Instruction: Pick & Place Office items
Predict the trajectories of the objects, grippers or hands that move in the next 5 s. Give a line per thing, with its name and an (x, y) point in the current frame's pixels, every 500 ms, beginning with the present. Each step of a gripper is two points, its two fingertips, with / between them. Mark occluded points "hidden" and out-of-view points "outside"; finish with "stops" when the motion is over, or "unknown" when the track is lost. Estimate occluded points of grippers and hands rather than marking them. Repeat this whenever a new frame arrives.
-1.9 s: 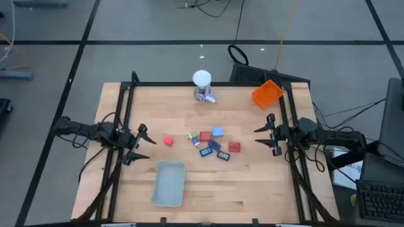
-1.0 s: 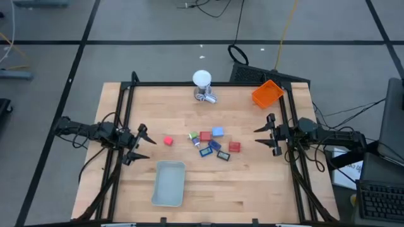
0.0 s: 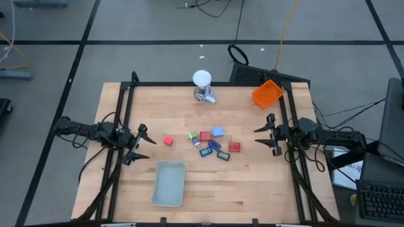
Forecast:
robot's right gripper: (254, 140)/(253, 133) (254, 140)/(253, 133) (257, 139)/(254, 133) (263, 134)/(259, 130) (253, 139)/(251, 134) (252, 173)/(248, 164) (236, 148)/(238, 137) (234, 151)/(236, 140) (232, 152)/(234, 141) stops

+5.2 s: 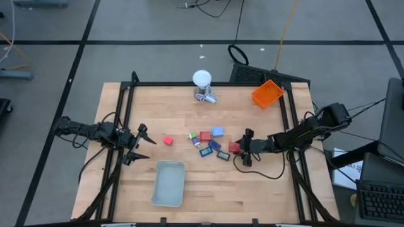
red charger plug: (234, 147) (234, 148) (234, 148) (234, 148) (234, 147) (233, 147) (233, 146) (232, 148) (231, 152) (232, 157) (235, 162)
robot's left gripper: (156, 144)/(150, 158) (156, 144)/(150, 158) (156, 144)/(150, 158) (156, 144)/(150, 158) (156, 144)/(150, 158) (156, 144)/(150, 158) (156, 144)/(150, 158) (156, 144)/(150, 158) (156, 144)/(150, 158) (156, 144)/(150, 158) (147, 136)/(140, 151)
robot's right gripper: (233, 152)/(234, 143) (233, 151)/(234, 143) (233, 151)/(234, 143) (233, 151)/(234, 143) (233, 151)/(234, 143) (232, 150)/(233, 142) (231, 149)/(233, 141) (231, 151)/(231, 143) (230, 157)/(229, 148) (233, 163)/(230, 153) (235, 167)/(231, 157)

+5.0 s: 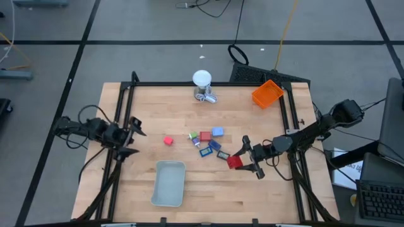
red charger plug: (235, 162) (233, 156) (230, 150) (227, 144) (225, 138) (225, 137) (226, 135) (226, 135) (226, 134) (224, 131) (221, 126)
robot's left gripper: (146, 136)/(139, 151) (150, 125)/(144, 138) (167, 125)/(167, 133) (195, 131)/(199, 139) (218, 129)/(223, 137) (221, 133)/(225, 141) (221, 130)/(226, 138) (222, 127)/(229, 136) (226, 129)/(233, 139) (226, 130)/(230, 136) (226, 128)/(229, 133)
robot's right gripper: (235, 167)/(231, 157) (233, 162)/(230, 151) (224, 147)/(225, 137) (224, 141)/(226, 131) (224, 141)/(226, 131) (223, 141)/(226, 131) (224, 137)/(227, 128) stops

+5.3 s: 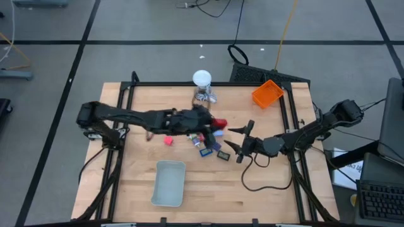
red charger plug: (219, 124) (191, 141) (172, 170) (169, 178) (168, 181) stops
robot's left gripper: (218, 121)/(221, 125) (191, 136)/(192, 141) (171, 174)/(171, 179) (170, 175)/(170, 179) (170, 173)/(171, 180) (171, 172)/(170, 179) (163, 140)/(163, 147) (165, 133)/(164, 139) (166, 126)/(166, 132) stops
robot's right gripper: (225, 139)/(229, 129) (226, 140)/(230, 129) (226, 140)/(230, 129) (226, 139)/(230, 129) (226, 139)/(230, 129) (226, 136)/(230, 125) (226, 135)/(231, 125) (224, 133)/(228, 123) (220, 130)/(223, 121) (217, 133)/(220, 123) (215, 135)/(216, 125)

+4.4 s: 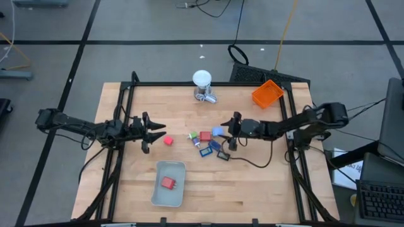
light blue charger plug: (217, 132) (217, 132) (217, 132) (217, 133) (217, 133) (217, 133) (218, 132) (221, 131) (227, 128) (230, 129) (230, 135)
robot's left gripper: (166, 126)/(166, 132) (166, 126)/(166, 132) (166, 126)/(166, 132) (166, 126)/(166, 132) (166, 126)/(166, 132) (166, 126)/(166, 132) (166, 126)/(166, 132) (166, 126)/(166, 132) (166, 126)/(166, 132) (167, 128)/(167, 134) (172, 134)/(172, 139)
robot's right gripper: (218, 133)/(220, 124) (215, 134)/(216, 124) (217, 137)/(217, 127) (217, 137)/(217, 128) (217, 137)/(217, 128) (217, 137)/(217, 128) (217, 136)/(218, 129) (221, 133)/(222, 125) (228, 132)/(228, 124) (231, 133)/(230, 125) (232, 139)/(229, 130)

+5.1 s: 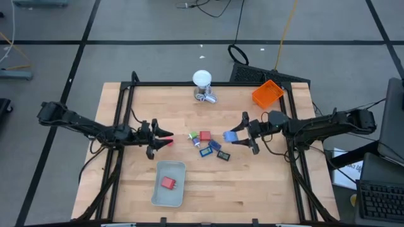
light blue charger plug: (230, 136) (228, 140) (225, 143) (216, 140) (212, 138) (212, 138) (212, 138) (212, 137) (210, 135) (200, 155) (187, 177)
robot's left gripper: (174, 135)/(173, 140) (182, 136)/(182, 140) (200, 135)/(201, 140) (206, 134)/(210, 139) (208, 133)/(214, 138) (210, 134)/(213, 138) (210, 135)/(212, 137) (210, 134)/(212, 136) (209, 131)/(210, 135) (199, 149)/(198, 155) (187, 176)/(185, 182)
robot's right gripper: (232, 140)/(230, 131) (233, 145)/(230, 136) (225, 146)/(224, 136) (214, 144)/(214, 134) (213, 140)/(213, 131) (213, 140)/(213, 131) (213, 140)/(214, 131) (213, 140)/(214, 130) (220, 135)/(223, 122) (230, 132)/(233, 119) (233, 131)/(236, 119)

